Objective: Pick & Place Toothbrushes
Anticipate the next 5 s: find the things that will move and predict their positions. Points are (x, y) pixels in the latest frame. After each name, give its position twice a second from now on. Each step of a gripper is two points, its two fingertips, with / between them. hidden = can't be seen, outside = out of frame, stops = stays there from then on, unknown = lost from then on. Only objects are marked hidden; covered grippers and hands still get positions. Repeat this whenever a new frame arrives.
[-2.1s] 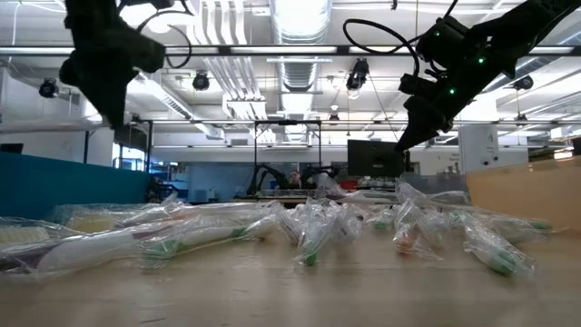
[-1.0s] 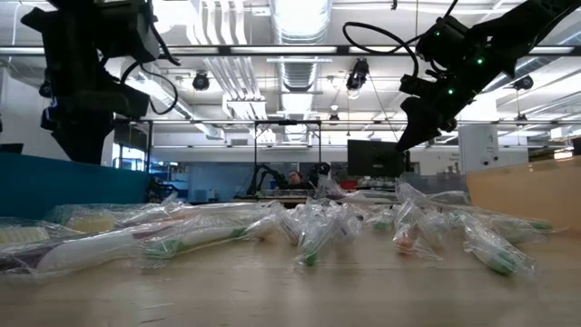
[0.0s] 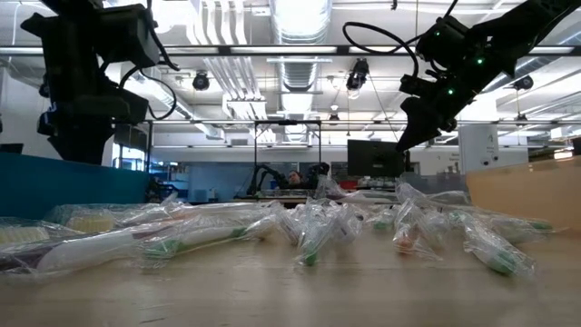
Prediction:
robot's left gripper: (86, 182)/(92, 182) (88, 178)/(95, 177) (134, 150)/(140, 145) (213, 107)/(219, 102) (244, 63)/(250, 58) (254, 68)/(259, 63) (260, 108)/(265, 106) (262, 120)/(267, 118) stops
robot's right gripper: (396, 151)/(399, 151) (396, 151)/(399, 151) (391, 142)/(393, 142) (374, 102)/(376, 103) (356, 49)/(358, 52) (362, 37)/(362, 39) (378, 70)/(378, 72) (397, 116)/(396, 116) (426, 147)/(421, 147) (430, 169)/(414, 163) (439, 202)/(424, 197)

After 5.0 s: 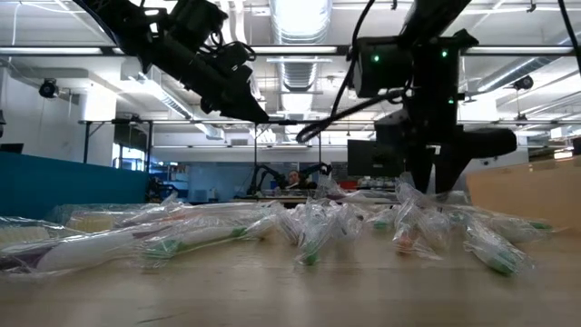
wrapped purple and white toothbrush: (392, 197) (392, 197) (390, 196) (386, 173) (416, 113) (449, 96) (495, 65) (543, 76) (556, 110) (564, 133) (569, 142)
robot's right gripper: (439, 202)/(424, 197) (442, 218)/(430, 215) (437, 211)/(436, 210) (443, 169)/(442, 169) (459, 130)/(458, 131) (487, 100)/(486, 101) (518, 60)/(519, 61) outside outside outside outside

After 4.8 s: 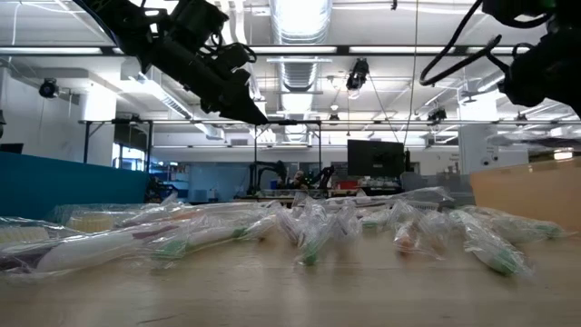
robot's right gripper: outside outside outside outside outside outside (492, 71)/(494, 76) (414, 32)/(414, 34) (394, 10)/(394, 9) (370, 45)/(366, 43) (375, 96)/(364, 94)

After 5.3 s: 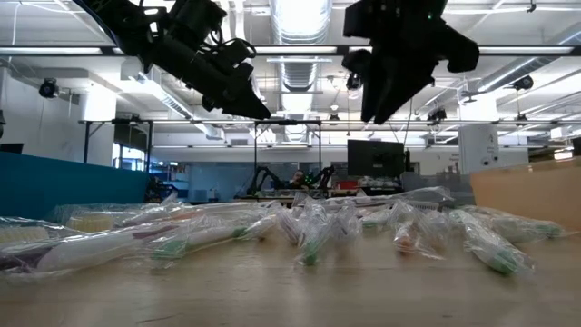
wrapped green and white toothbrush: (411, 217) (411, 217) (411, 217) (411, 217) (412, 219) (406, 206) (400, 194) (383, 163) (363, 114) (358, 84) (362, 67)
robot's right gripper: (377, 125)/(367, 124) (405, 169)/(394, 169) (422, 193)/(411, 192) (426, 213)/(406, 209) (424, 223)/(414, 220) (420, 221)/(418, 221) (413, 210)/(412, 210) (389, 166)/(387, 166) (373, 115)/(372, 115) (367, 93)/(366, 93) (368, 72)/(368, 72)

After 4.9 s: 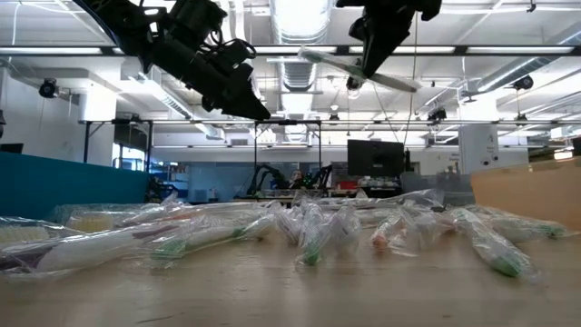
wrapped green and white toothbrush: (358, 70) (379, 57) (400, 73) (419, 90) (431, 114) (443, 137) (452, 162) (448, 174) (439, 180) (443, 183) (446, 187)
robot's right gripper: (367, 76)/(366, 76) (383, 62)/(383, 62) (403, 77)/(403, 77) (420, 92)/(420, 92) (431, 114)/(431, 114) (444, 142)/(444, 142) (452, 165)/(452, 164) (452, 176)/(452, 176) (445, 182)/(445, 181) (459, 192)/(459, 191) (457, 193)/(458, 192)

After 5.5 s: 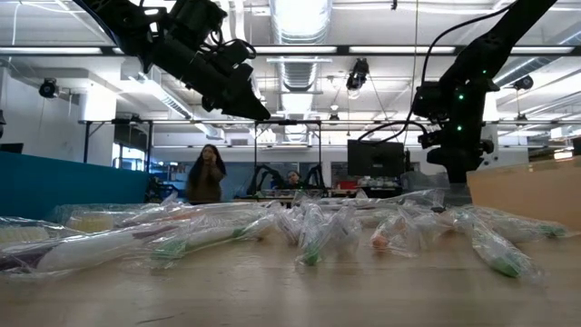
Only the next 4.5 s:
robot's right gripper: (454, 193)/(459, 191) (462, 191)/(469, 187) (461, 186)/(464, 184) (478, 174)/(478, 174) (493, 180)/(493, 180) (498, 188)/(498, 188) (492, 174)/(492, 174) (501, 173)/(501, 173) (521, 191)/(521, 191) (457, 169)/(457, 169)

